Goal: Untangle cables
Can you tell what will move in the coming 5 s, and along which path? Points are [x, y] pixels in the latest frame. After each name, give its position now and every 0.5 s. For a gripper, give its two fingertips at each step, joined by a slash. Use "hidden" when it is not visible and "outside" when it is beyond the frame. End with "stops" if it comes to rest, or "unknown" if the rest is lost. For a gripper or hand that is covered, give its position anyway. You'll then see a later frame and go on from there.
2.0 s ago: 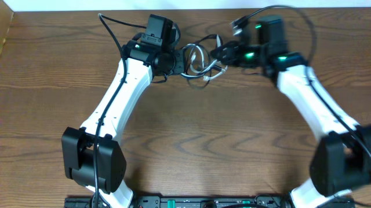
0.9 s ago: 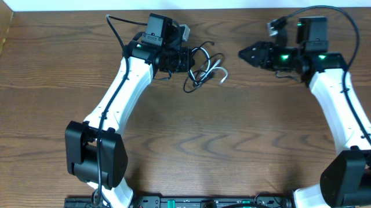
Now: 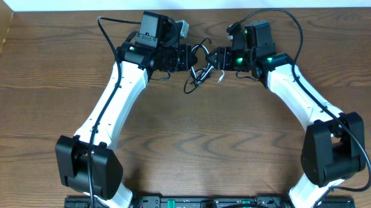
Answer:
black cable: [199, 66] [200, 65] [212, 66] [216, 74] [221, 74] [220, 74] [215, 74] stops
white cable: [203, 65] [203, 65] [203, 66] [208, 66] [211, 65] [210, 67] [205, 68] [203, 69] [202, 71] [204, 72] [204, 76]
robot's left gripper: [196, 59]/[196, 59] [192, 60]/[193, 60] [191, 62]/[192, 62] [205, 58]/[206, 58] stops
robot's right gripper: [207, 58]/[215, 59] [219, 54]/[219, 54] [272, 47]/[273, 49] [257, 48]/[268, 53] [220, 63]/[227, 65] [224, 67]/[230, 70] [217, 74]/[221, 76] [210, 77]/[217, 79] [204, 80]/[214, 81] [215, 78]/[223, 75] [202, 92]/[208, 83]

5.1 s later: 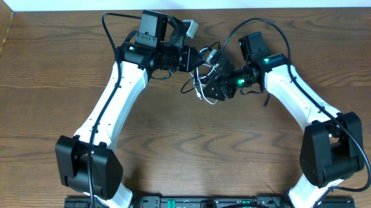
black cable: [216, 75] [217, 75] [216, 75] [216, 75] [216, 75] [218, 75] [224, 76] [228, 77] [221, 78] [216, 77] [215, 78]
white cable: [203, 77] [202, 79] [204, 75] [203, 70] [203, 70] [210, 69] [223, 65] [234, 64] [220, 65] [205, 65] [202, 65]
robot's right gripper: [201, 93]/[207, 85] [195, 104]/[197, 96] [219, 79]/[218, 69] [217, 80]/[226, 67] [216, 82]/[223, 69] [217, 74]/[217, 74] [246, 55]/[246, 55] [281, 53]/[281, 53] [275, 77]/[289, 78] [227, 73]/[240, 64] [204, 76]/[211, 69]

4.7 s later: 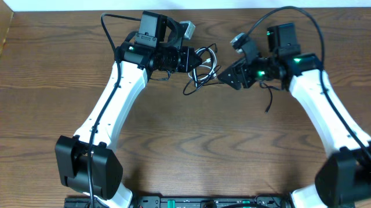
black cable: [216, 77] [214, 78] [212, 79] [210, 80] [197, 73] [190, 71] [189, 71] [195, 67] [210, 58] [222, 52] [226, 57]
white cable: [203, 65] [202, 65] [200, 65] [199, 65] [186, 68] [180, 71] [179, 74] [181, 72] [187, 61] [197, 53] [205, 57]
robot's left gripper: [200, 61]/[201, 61] [200, 61]/[201, 61] [200, 61]/[201, 61] [191, 55]/[192, 55] [175, 51]/[175, 50] [170, 55]/[170, 54] [169, 57]/[169, 56] [166, 57]/[166, 56] [166, 56]/[166, 55] [201, 30]/[202, 30] [220, 46]/[221, 46]
robot's right gripper: [218, 77]/[229, 69] [197, 80]/[202, 73] [198, 83]/[201, 76] [211, 68]/[216, 64] [196, 73]/[205, 67] [186, 79]/[198, 73] [190, 77]/[190, 77] [201, 66]/[201, 66] [243, 61]/[243, 61] [253, 65]/[253, 65] [257, 57]/[268, 59]

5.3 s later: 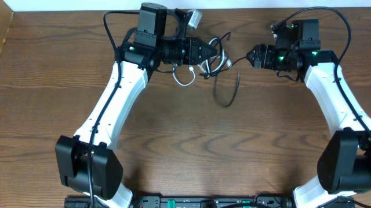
black cable: [224, 67] [211, 78] [205, 82] [202, 83] [201, 83] [203, 84] [201, 82] [197, 84] [202, 83] [211, 76] [208, 75]
white cable: [203, 63] [193, 67] [189, 70] [186, 72] [187, 72] [192, 70] [190, 70] [191, 69] [190, 71] [187, 75] [184, 72]
robot's left gripper: [215, 52]/[216, 52] [206, 54]/[207, 54] [201, 58]/[201, 57] [200, 57]/[201, 57] [200, 57]/[201, 57] [196, 59]/[196, 59] [196, 59]/[197, 59] [197, 59]/[197, 59] [186, 61]/[186, 61] [181, 60]/[181, 60] [192, 50]/[193, 50]
robot's right gripper: [247, 55]/[265, 58] [218, 63]/[230, 65] [208, 65]/[218, 67] [198, 72]/[206, 74] [194, 73]/[202, 74] [226, 66]/[232, 63] [211, 73]/[213, 63] [197, 84]/[197, 82] [206, 73]/[206, 73] [259, 50]/[259, 50] [251, 58]/[269, 56]

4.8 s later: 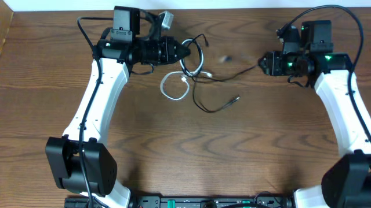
black cable: [208, 73] [209, 79] [209, 83] [207, 84] [205, 84] [205, 84] [205, 84] [208, 81] [206, 80] [205, 83] [208, 90]
white cable: [184, 72] [184, 73] [183, 74] [180, 75] [178, 76] [177, 76] [177, 76] [183, 72] [180, 72] [177, 76] [185, 79]
robot's left gripper: [189, 51]/[190, 51] [197, 52]/[198, 52] [202, 55]/[203, 55] [200, 55]/[201, 55] [198, 55]/[198, 55] [197, 55]/[198, 55] [197, 56]/[198, 55] [186, 60]/[187, 59] [169, 61]/[170, 61] [195, 61]/[196, 61] [206, 68]/[207, 69]
robot's right gripper: [258, 63]/[273, 62] [228, 55]/[240, 51] [209, 65]/[214, 65] [200, 63]/[206, 62] [199, 64]/[204, 63] [198, 65]/[202, 64] [196, 67]/[198, 67] [202, 64]/[202, 64] [239, 37]/[239, 37] [228, 50]/[235, 49] [218, 60]/[230, 54]

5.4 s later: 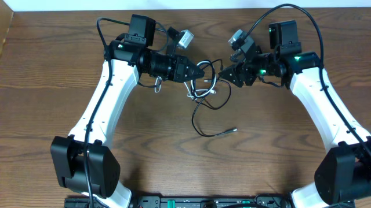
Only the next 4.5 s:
white cable: [192, 83] [194, 83] [190, 87] [191, 92] [198, 79] [197, 77] [196, 76] [196, 76] [196, 80] [194, 73]
robot's left gripper: [203, 73]/[204, 74] [206, 74]/[207, 74] [203, 71]/[205, 72] [201, 71]/[203, 71] [198, 71]/[203, 73] [200, 62]/[205, 64] [184, 51]/[190, 52] [196, 56]/[203, 58] [201, 67]/[206, 68] [195, 58]/[195, 58]
robot's right gripper: [220, 74]/[230, 61] [227, 65]/[227, 65] [227, 67]/[227, 67] [216, 68]/[216, 68] [230, 61]/[230, 61] [229, 66]/[229, 66] [229, 66]/[229, 66] [229, 67]/[229, 67] [229, 67]/[229, 67] [232, 69]/[232, 69]

